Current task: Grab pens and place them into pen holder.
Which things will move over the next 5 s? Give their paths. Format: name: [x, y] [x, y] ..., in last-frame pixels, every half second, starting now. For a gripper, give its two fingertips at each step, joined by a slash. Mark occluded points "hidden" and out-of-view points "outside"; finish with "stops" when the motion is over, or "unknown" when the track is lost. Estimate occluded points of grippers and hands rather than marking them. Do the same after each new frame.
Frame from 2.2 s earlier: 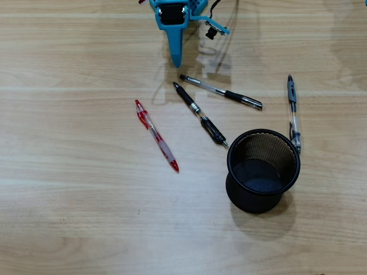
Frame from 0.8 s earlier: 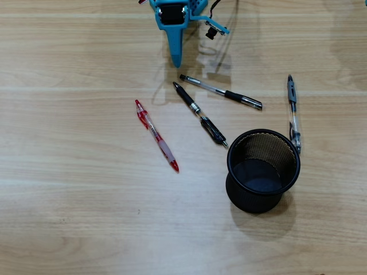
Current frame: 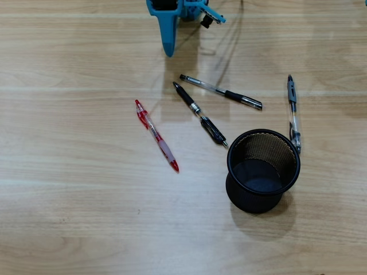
red pen: [157, 136] [157, 136] [157, 136] [157, 136] [157, 136] [157, 136] [158, 136] [163, 132] [163, 133] [139, 90] [166, 67]
blue robot gripper: [170, 56]/[170, 54] [166, 62]/[170, 61] [160, 80]/[168, 80] [147, 102]/[161, 97] [139, 124]/[161, 114] [138, 127]/[162, 117] [144, 132]/[165, 122] [156, 127]/[164, 123] [155, 128]/[164, 124] [130, 87]/[142, 83] [149, 67]/[163, 62]

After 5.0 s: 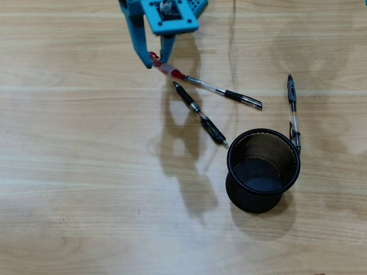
red pen: [166, 67] [267, 68] [288, 110] [281, 147] [270, 162] [259, 172] [254, 176] stops
blue robot gripper: [149, 67]/[163, 62] [251, 82]/[265, 77] [274, 128]/[287, 121] [270, 159]/[283, 154] [250, 144]/[260, 141] [221, 107]/[229, 107] [203, 73]/[208, 72] [205, 79]/[210, 78] [204, 99]/[213, 96] [195, 112]/[210, 104] [193, 117]/[208, 108]

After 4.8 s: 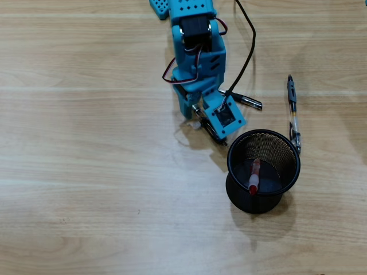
black retractable pen: [200, 115] [204, 111] [201, 106] [196, 74] [206, 52] [238, 60] [263, 93] [271, 117] [272, 130] [274, 148] [275, 156]
blue robot gripper: [189, 118]/[208, 107] [200, 115]/[208, 109] [196, 109]/[204, 104] [188, 76]/[198, 71] [194, 56]/[206, 51] [225, 72]/[237, 67] [253, 108]/[266, 103] [262, 131]/[275, 126] [262, 125]/[274, 120] [260, 102]/[269, 100] [244, 77]/[251, 76]

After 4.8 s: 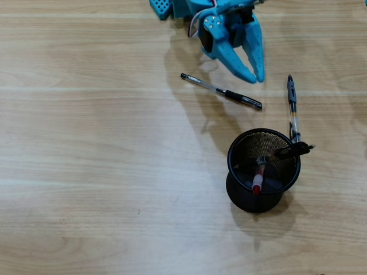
blue robot gripper: [254, 82]/[261, 81] [230, 69]/[236, 68] [214, 62]/[219, 61] [220, 64]/[224, 63] [225, 67]/[228, 65] [229, 76]/[231, 73] [232, 86]/[233, 81] [224, 86]/[228, 79] [217, 91]/[224, 78] [217, 94]/[224, 82] [219, 94]/[224, 85]

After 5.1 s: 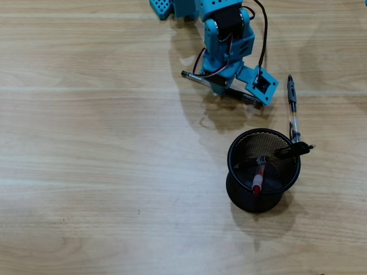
clear capped pen with black grip: [222, 89] [226, 83] [222, 58] [251, 50] [286, 80] [289, 122] [277, 154] [261, 156] [256, 154] stops
blue robot gripper: [219, 94]/[224, 86] [221, 88]/[226, 80] [217, 64]/[223, 57] [241, 58]/[250, 55] [276, 93]/[287, 88] [281, 133]/[292, 128] [273, 144]/[290, 138] [282, 122]/[293, 119] [289, 77]/[294, 76] [289, 73]/[295, 72] [297, 87]/[304, 84]

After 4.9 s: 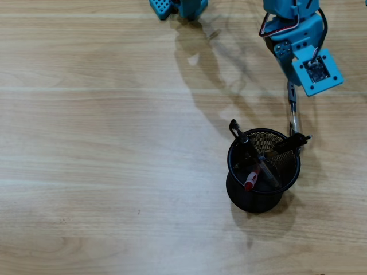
clear pen with grey grip: [294, 114] [294, 114] [294, 114] [294, 114] [294, 114] [292, 114] [293, 115] [301, 112] [300, 104] [294, 97] [288, 90]
blue robot gripper: [298, 85]/[304, 83] [291, 93]/[302, 90] [284, 98]/[306, 93] [283, 103]/[305, 97] [283, 107]/[304, 102] [282, 113]/[302, 107] [286, 117]/[301, 112] [295, 114]/[305, 110] [293, 108]/[304, 103] [286, 105]/[299, 99] [279, 102]/[294, 95]

